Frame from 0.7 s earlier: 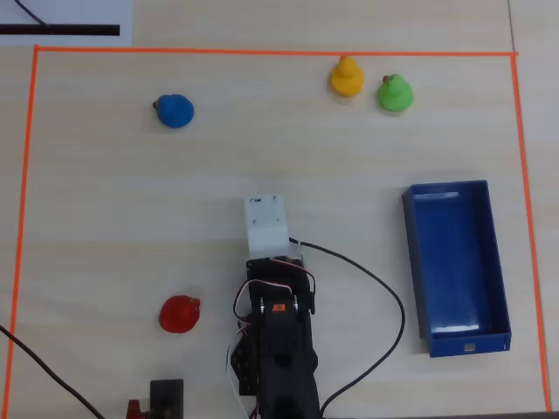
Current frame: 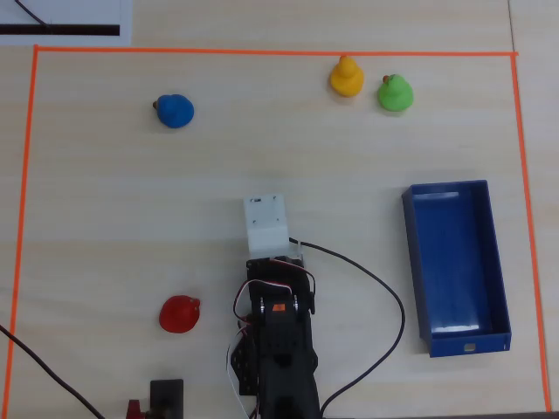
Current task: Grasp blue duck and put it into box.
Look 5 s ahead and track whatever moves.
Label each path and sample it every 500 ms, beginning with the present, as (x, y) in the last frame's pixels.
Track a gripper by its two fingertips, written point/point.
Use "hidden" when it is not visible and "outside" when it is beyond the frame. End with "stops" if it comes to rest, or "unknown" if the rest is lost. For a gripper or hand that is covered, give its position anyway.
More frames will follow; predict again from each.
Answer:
gripper: (272, 263)/(271, 263) (272, 263)/(271, 263) (272, 262)/(271, 263) (272, 262)/(271, 263) (272, 262)/(269, 263) (262, 223)/(262, 223) (227, 159)/(215, 160) (201, 135)/(168, 140) (184, 103)/(144, 110) (200, 104)/(162, 108) (195, 99)/(157, 104)

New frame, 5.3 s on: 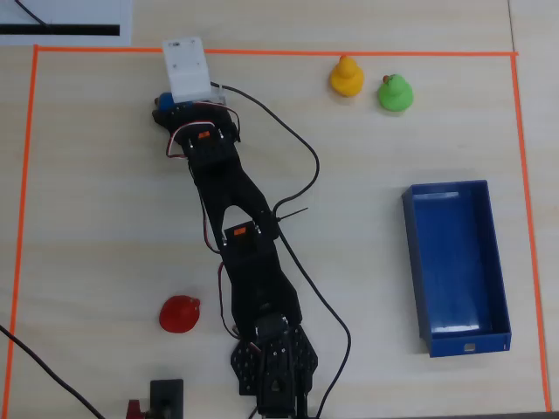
blue rubber duck: (175, 108) (180, 107) hidden hidden hidden hidden hidden (438, 265) stops
gripper: (196, 105)/(160, 109) (198, 99)/(187, 102) (383, 95)/(375, 91) (483, 261)/(479, 253) (462, 275)/(459, 269) (453, 270)/(437, 248) (454, 196)/(446, 185) (266, 208)/(266, 208) (269, 256)/(269, 256) (271, 262)/(271, 262) unknown

